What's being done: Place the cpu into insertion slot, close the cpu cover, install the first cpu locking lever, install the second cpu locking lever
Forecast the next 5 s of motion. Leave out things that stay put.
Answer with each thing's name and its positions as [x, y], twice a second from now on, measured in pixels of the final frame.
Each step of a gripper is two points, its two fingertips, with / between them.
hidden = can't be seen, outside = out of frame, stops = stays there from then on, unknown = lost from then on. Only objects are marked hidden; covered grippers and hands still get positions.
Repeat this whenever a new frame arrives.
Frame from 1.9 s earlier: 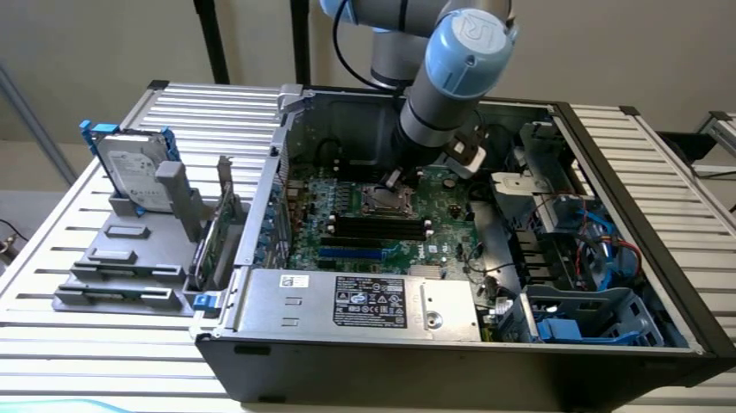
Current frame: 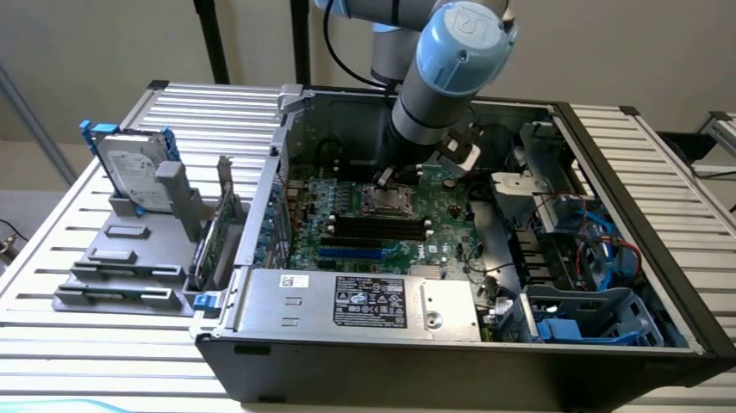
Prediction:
gripper: [387, 184]/[387, 184] [387, 184]/[387, 184] [387, 184]/[387, 184] [387, 184]/[387, 184] [387, 183]/[388, 183] [387, 184]/[387, 184] [386, 186]/[386, 185] [384, 187]/[384, 187] [380, 189]/[380, 188] [376, 190]/[376, 190] [374, 192]/[374, 191]

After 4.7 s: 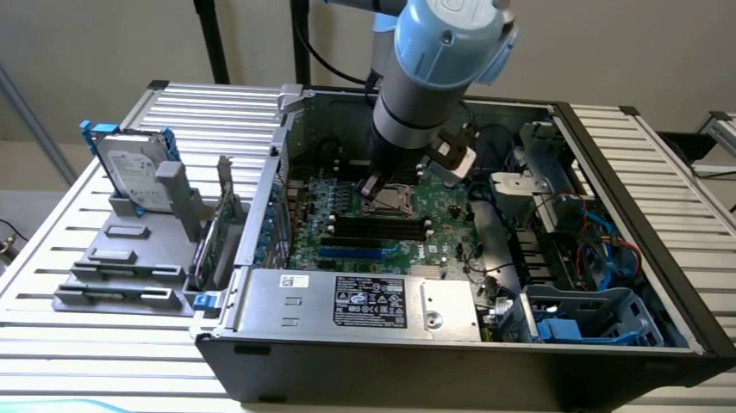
gripper: [375, 191]/[375, 191] [373, 192]/[374, 192] [372, 194]/[372, 194] [370, 200]/[370, 200] [367, 200]/[367, 200] [366, 199]/[366, 199] [365, 202]/[365, 202] [363, 206]/[363, 206] [360, 208]/[360, 207] stops

